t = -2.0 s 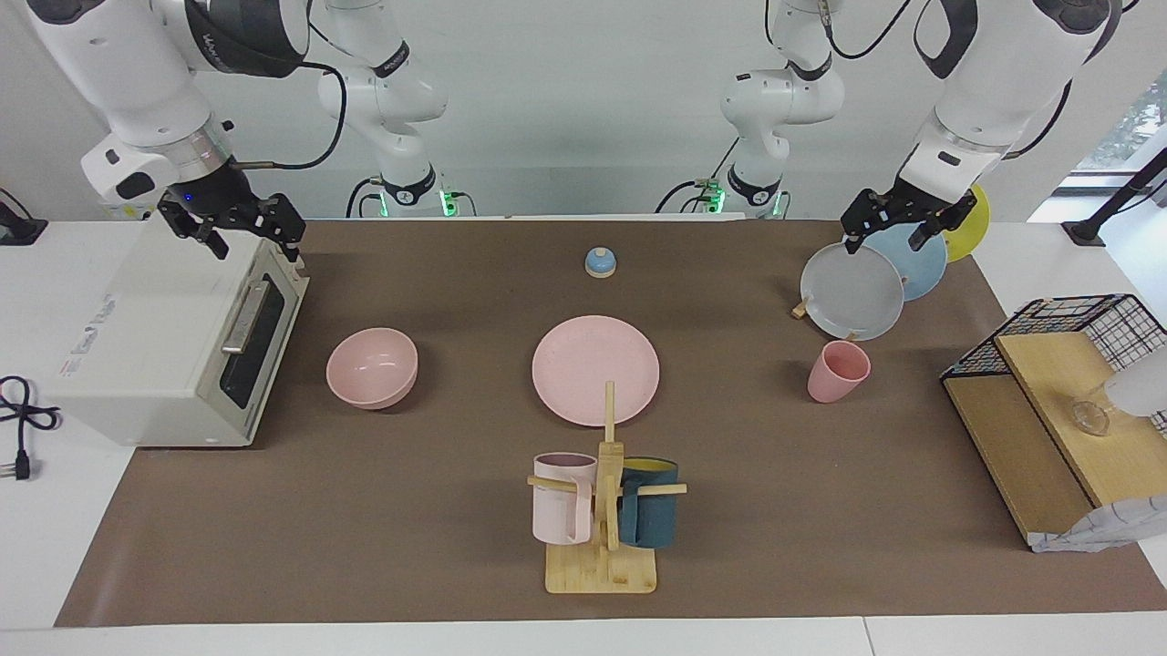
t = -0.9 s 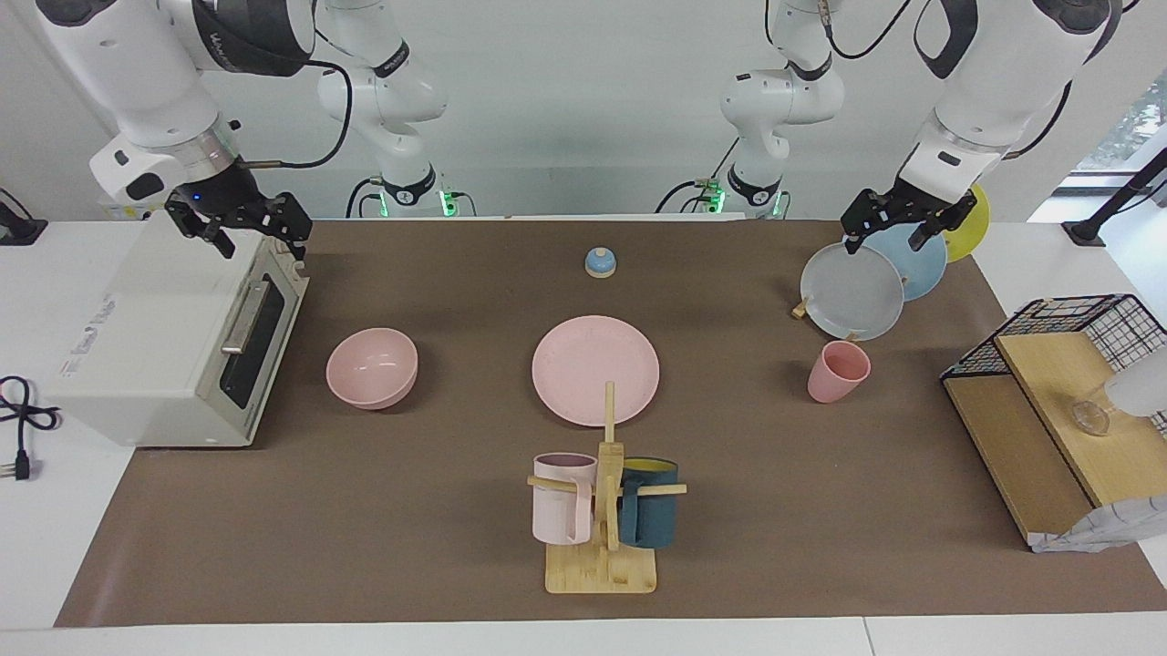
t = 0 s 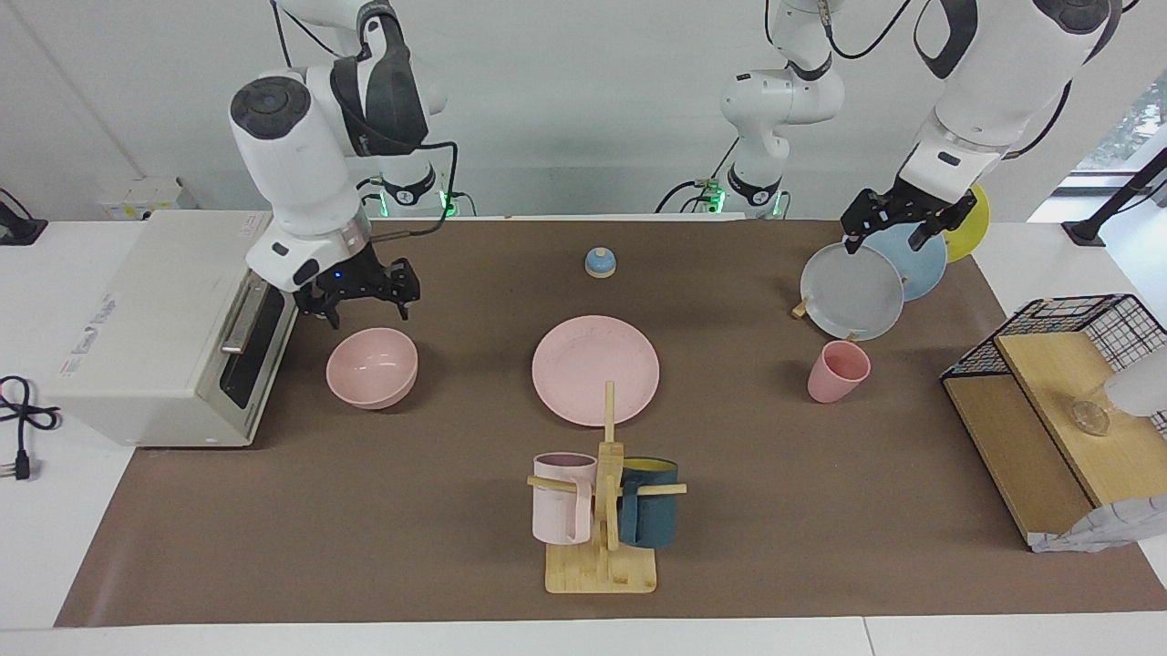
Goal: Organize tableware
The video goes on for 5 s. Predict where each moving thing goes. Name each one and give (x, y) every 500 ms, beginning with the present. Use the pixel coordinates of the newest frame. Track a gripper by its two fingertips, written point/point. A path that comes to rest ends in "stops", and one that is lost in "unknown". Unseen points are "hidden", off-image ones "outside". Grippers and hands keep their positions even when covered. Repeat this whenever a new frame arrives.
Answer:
pink bowl: (372, 368) (372, 368) (372, 368) (372, 368) (371, 368) (368, 368) (418, 350) (570, 331) (589, 342) (601, 349) (600, 354)
robot's left gripper: (854, 250)/(913, 246) (854, 250)/(913, 246) (852, 249)/(911, 246) (853, 250)/(912, 246) (855, 252)/(914, 248) (855, 257)/(913, 253) (856, 261)/(914, 256) (836, 343)/(888, 338) (808, 371)/(856, 365) (802, 372)/(847, 364) (813, 370)/(820, 369)
robot's right gripper: (335, 321)/(399, 313) (385, 364)/(441, 357) (402, 365)/(447, 358) (406, 364)/(438, 360) (403, 366)/(433, 363) (412, 367)/(417, 366) (459, 346)/(461, 346) (611, 333)/(614, 333) (634, 349)/(637, 349) (635, 360)/(637, 360) (624, 361)/(648, 361)

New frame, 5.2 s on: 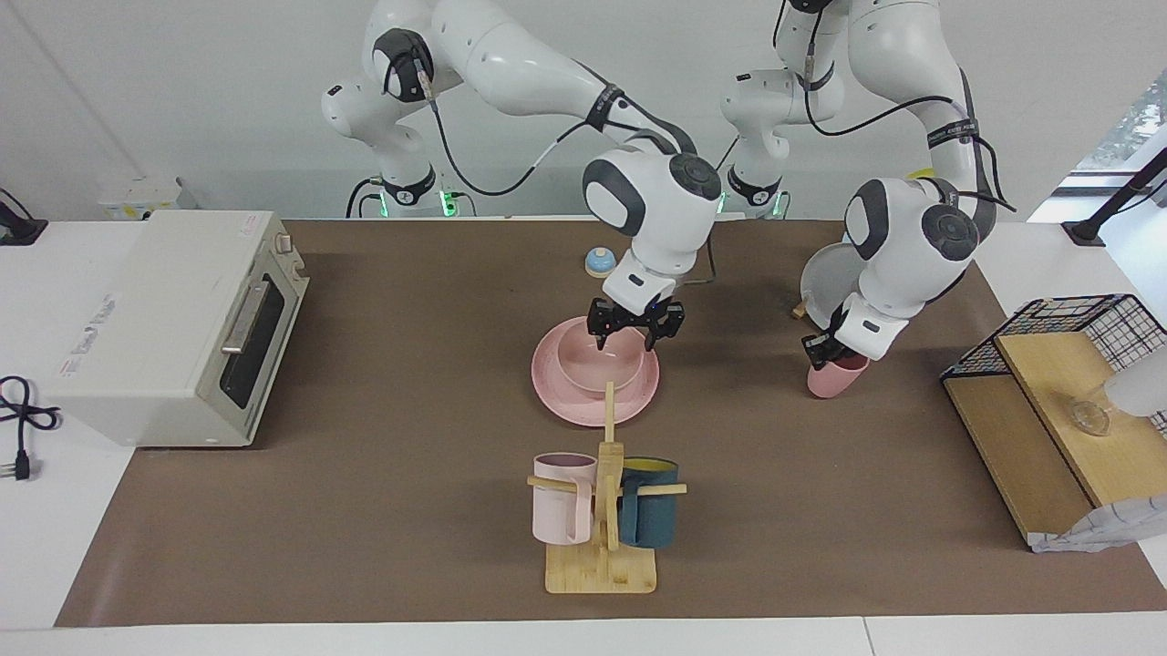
pink handleless cup: (839, 368) (849, 348) (693, 320) (661, 330) (633, 340) (606, 351) stops
robot's left gripper: (817, 369)/(820, 369) (819, 327)/(822, 326) (666, 312)/(669, 312) (580, 322)/(584, 322) (579, 344)/(583, 344) (579, 356)/(582, 355) (571, 363)/(587, 361) (572, 347)/(624, 338) (697, 305)/(751, 295) (851, 279)/(906, 275) (863, 263)/(920, 257)
robot's right gripper: (603, 350)/(644, 351) (411, 322)/(474, 325) (289, 269)/(356, 266) (250, 277)/(315, 273) (227, 268)/(292, 266) (226, 246)/(292, 243) (224, 241)/(290, 238) (215, 238)/(282, 236) (227, 236)/(294, 232) stops

